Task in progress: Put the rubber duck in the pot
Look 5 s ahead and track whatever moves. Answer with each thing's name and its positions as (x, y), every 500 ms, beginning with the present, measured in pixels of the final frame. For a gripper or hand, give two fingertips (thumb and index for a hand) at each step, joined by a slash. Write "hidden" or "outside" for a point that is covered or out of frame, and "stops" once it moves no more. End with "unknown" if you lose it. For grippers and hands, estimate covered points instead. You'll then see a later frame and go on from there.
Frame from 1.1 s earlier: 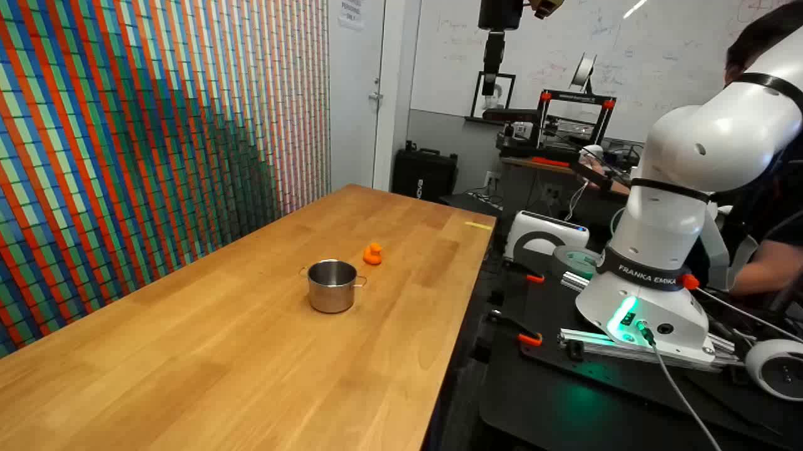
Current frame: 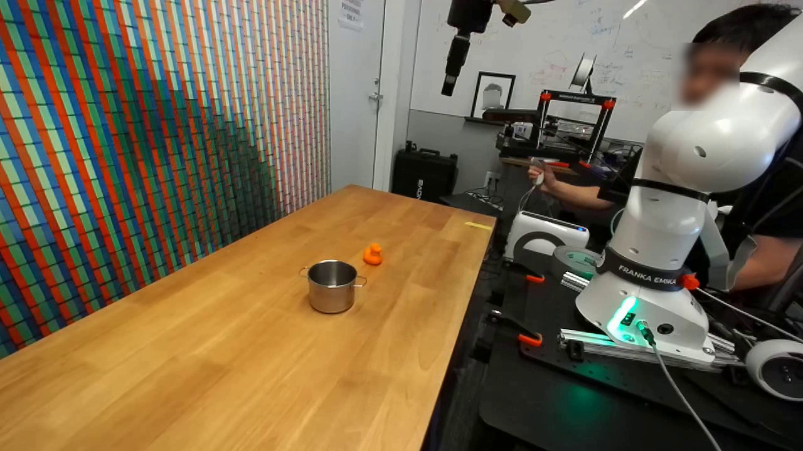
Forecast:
orange rubber duck: (373, 254) (373, 254) (373, 254) (373, 254) (373, 254) (373, 254) (373, 254) (377, 248) (372, 227) (359, 219) (354, 236)
human hand: (541, 169)/(529, 172) (524, 189)/(514, 193) (508, 208)/(498, 214) (503, 215)/(494, 221) (498, 221)/(491, 228) (495, 224)/(488, 230) (496, 219)/(488, 222) (501, 206)/(493, 212) (517, 174)/(507, 181) (515, 179)/(504, 188) (508, 183)/(495, 192)
gripper: (450, 86)/(447, 95) (421, 141)/(412, 152) (408, 188)/(395, 202) (394, 211)/(379, 225) (391, 229)/(374, 243) (384, 237)/(365, 252) (378, 247)/(367, 254) (381, 247)/(374, 251) (374, 221)/(367, 224) (359, 213)/(352, 215) (356, 233)/(348, 236)

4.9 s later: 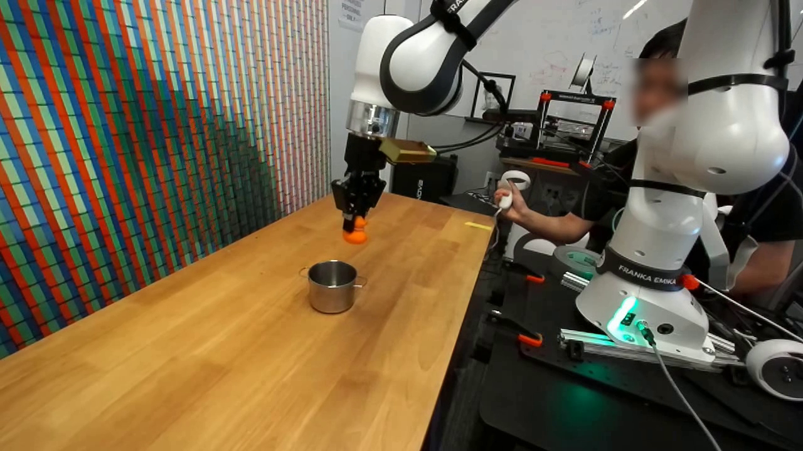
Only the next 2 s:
orange rubber duck: (355, 232) (349, 248) (335, 286) stops
human hand: (509, 184)/(497, 193) (503, 182)/(489, 190) (502, 179)/(488, 188) (537, 171)/(526, 180) (563, 167)/(552, 167)
gripper: (357, 227)/(349, 229) (351, 242)/(343, 245) (349, 239)/(335, 244) (375, 202)/(354, 213) (429, 153)/(415, 164)

